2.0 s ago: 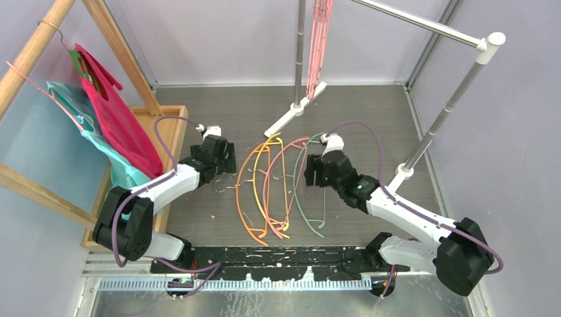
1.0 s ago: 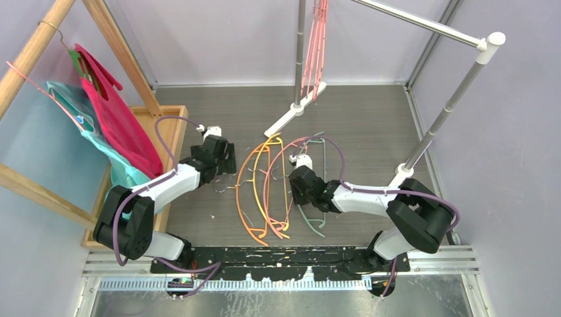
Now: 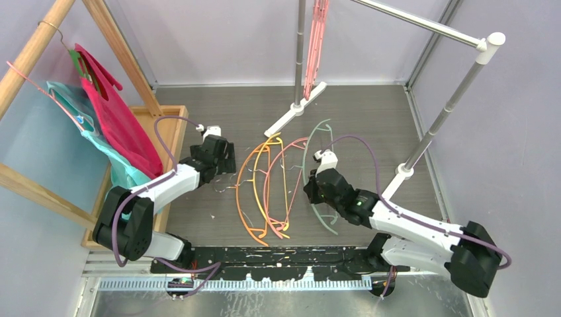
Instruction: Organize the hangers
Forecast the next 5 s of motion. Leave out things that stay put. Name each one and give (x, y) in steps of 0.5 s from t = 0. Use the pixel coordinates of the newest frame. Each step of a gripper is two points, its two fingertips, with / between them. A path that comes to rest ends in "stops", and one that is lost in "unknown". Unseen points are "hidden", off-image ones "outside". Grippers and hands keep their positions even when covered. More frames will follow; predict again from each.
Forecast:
green plastic hanger: (317, 176) (325, 177) (337, 134) (338, 93) (335, 56) (328, 46) (324, 41) (325, 43) (330, 48) (328, 46) (325, 45)
robot's right gripper: (306, 187)/(307, 187) (315, 186)/(316, 186) (331, 135)/(331, 135) (325, 92)/(325, 92) (331, 58)/(331, 58) (329, 38)/(329, 38) (325, 36)/(326, 36) (326, 46)/(333, 53) (344, 79)/(360, 84) (290, 169)/(308, 166) (265, 185)/(281, 180)

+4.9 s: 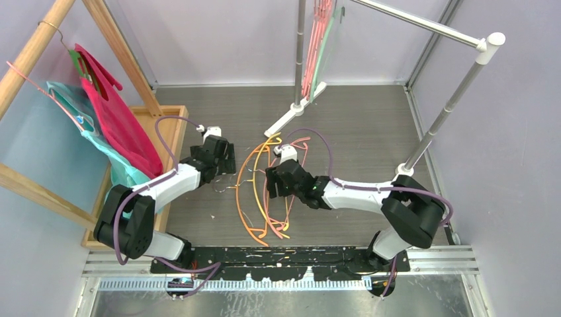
green plastic hanger: (324, 46) (328, 44) (326, 44) (326, 45) (328, 47) (328, 48) (327, 46) (323, 43) (318, 41) (316, 41) (308, 38)
pink plastic hanger: (282, 184) (282, 184) (278, 182) (295, 173) (337, 147) (358, 111) (349, 76) (341, 54) (338, 46) (338, 41) (328, 37)
bunch of thin pink wire hangers: (317, 44) (316, 45) (315, 44) (315, 44) (314, 44) (313, 44) (313, 45) (312, 45) (312, 44) (309, 43) (303, 41)
robot's right gripper: (268, 186)/(285, 181) (258, 188)/(269, 184) (258, 189)/(266, 186) (271, 181)/(272, 181) (331, 153)/(332, 153) (337, 111)/(338, 111) (331, 79)/(332, 80) (331, 47)/(332, 47) (334, 32)/(334, 32) (337, 26)/(338, 27) (325, 19)/(326, 20)

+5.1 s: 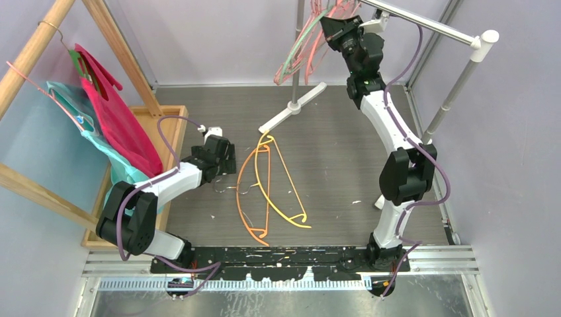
green plastic hanger: (307, 38) (305, 39) (307, 39) (313, 41) (314, 40) (313, 38) (318, 37) (322, 37) (326, 36) (323, 36) (321, 35)
pink plastic hanger: (326, 37) (330, 39) (345, 52) (342, 49) (341, 50) (337, 48) (336, 45) (340, 42) stops
yellow plastic hanger: (277, 184) (277, 184) (277, 184) (277, 184) (277, 184) (277, 184) (276, 185) (294, 172) (341, 138) (360, 101) (373, 63)
bunch of thin pink wire hangers: (302, 41) (297, 43) (307, 43) (310, 44) (311, 43) (307, 42) (309, 42) (312, 42) stops
robot's left gripper: (205, 168)/(229, 166) (205, 167)/(230, 165) (205, 167)/(230, 165) (205, 167)/(230, 165) (205, 167)/(230, 165) (205, 167)/(230, 165) (205, 167)/(230, 165) (207, 161)/(231, 159) (218, 157)/(243, 158) stops
robot's right gripper: (323, 19)/(323, 20) (322, 26)/(325, 30) (336, 46)/(347, 55) (324, 85)/(343, 89) (281, 133)/(303, 128) (264, 198)/(278, 187) (266, 209)/(271, 205) (272, 200)/(273, 199) (318, 157)/(318, 157) (329, 115)/(330, 115) (335, 75)/(335, 75)

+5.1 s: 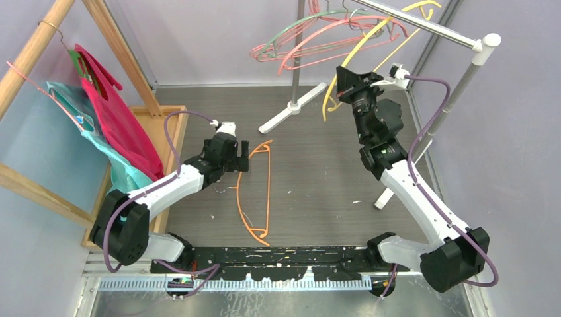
green plastic hanger: (320, 35) (321, 35) (317, 37) (314, 39) (315, 41) (321, 44) (325, 46) stops
pink plastic hanger: (342, 41) (340, 42) (337, 45) (335, 47) (335, 51) (337, 53) (338, 53) (342, 53) (344, 53) (346, 53) (349, 53)
yellow plastic hanger: (377, 52) (380, 40) (370, 44) (361, 51) (353, 55) (348, 56) (346, 55) (349, 57) (351, 57) (353, 57) (356, 57)
orange plastic hanger: (254, 193) (254, 193) (254, 193) (254, 193) (254, 193) (254, 193) (254, 193) (254, 193) (264, 186) (273, 179) (281, 173)
robot's left gripper: (221, 160)/(245, 161) (220, 160)/(244, 161) (219, 160)/(244, 162) (218, 160)/(243, 162) (218, 161)/(243, 163) (219, 160)/(244, 161) (209, 154)/(234, 152) (196, 152)/(219, 146) stops
robot's right gripper: (341, 67)/(341, 67) (351, 50)/(352, 51) (339, 46)/(340, 47) (336, 59)/(344, 65) (337, 93)/(352, 99) (319, 144)/(336, 146) (266, 191)/(281, 183) (233, 202)/(244, 194) (236, 210)/(243, 205) (240, 208)/(240, 207) (276, 190)/(277, 190)

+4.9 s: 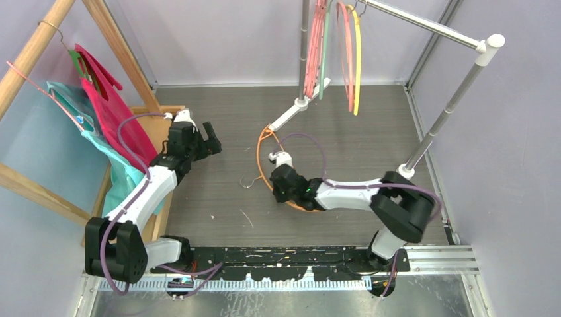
green plastic hanger: (325, 46) (338, 44) (331, 44) (329, 43) (322, 42) (321, 42) (320, 40) (320, 39) stops
pink plastic hanger: (347, 53) (357, 51) (350, 52) (352, 52) (349, 51) (343, 48) (343, 48) (341, 45) stops
yellow plastic hanger: (354, 57) (366, 56) (359, 57) (360, 55) (359, 55) (350, 52) (351, 50) (349, 47) (349, 46) (352, 46) (354, 46)
orange plastic hanger: (281, 173) (281, 171) (279, 174) (274, 176) (271, 174) (269, 169) (266, 161) (276, 162) (301, 149) (339, 115) (378, 81)
bunch of thin pink wire hangers: (315, 45) (327, 44) (321, 44) (324, 43) (316, 41) stops
robot's left gripper: (196, 150)/(219, 143) (209, 153)/(230, 146) (231, 154)/(245, 143) (245, 156)/(257, 145) (260, 155)/(262, 154) (257, 152)/(258, 151) (253, 146)/(256, 145) (248, 147)/(263, 140) (235, 143)/(255, 136) (228, 155)/(250, 151) (225, 156)/(247, 153)
robot's right gripper: (275, 191)/(276, 191) (274, 181)/(274, 181) (271, 185)/(272, 185) (264, 189)/(264, 189) (262, 188)/(263, 188) (257, 192)/(269, 184) (265, 198)/(279, 189) (280, 192)/(282, 190) (295, 188)/(298, 187) (344, 146)/(348, 146) (353, 91)/(356, 92)

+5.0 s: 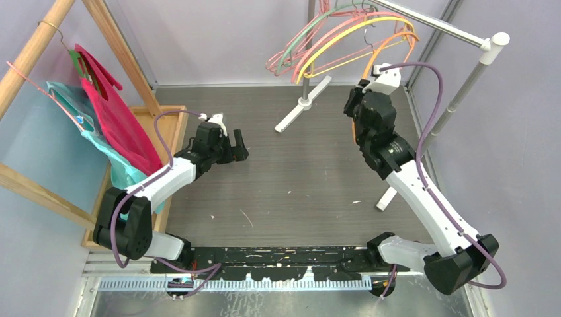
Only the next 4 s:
orange plastic hanger: (379, 81) (379, 67) (381, 65) (380, 64) (379, 62) (380, 58) (389, 52) (385, 55) (379, 60)
robot's right gripper: (353, 90)/(356, 91) (360, 69)/(363, 70) (357, 67)/(361, 68) (360, 73)/(364, 73) (350, 74)/(353, 75) (352, 69)/(356, 70) (366, 61)/(369, 63) (357, 65)/(372, 70) (345, 82)/(374, 90)

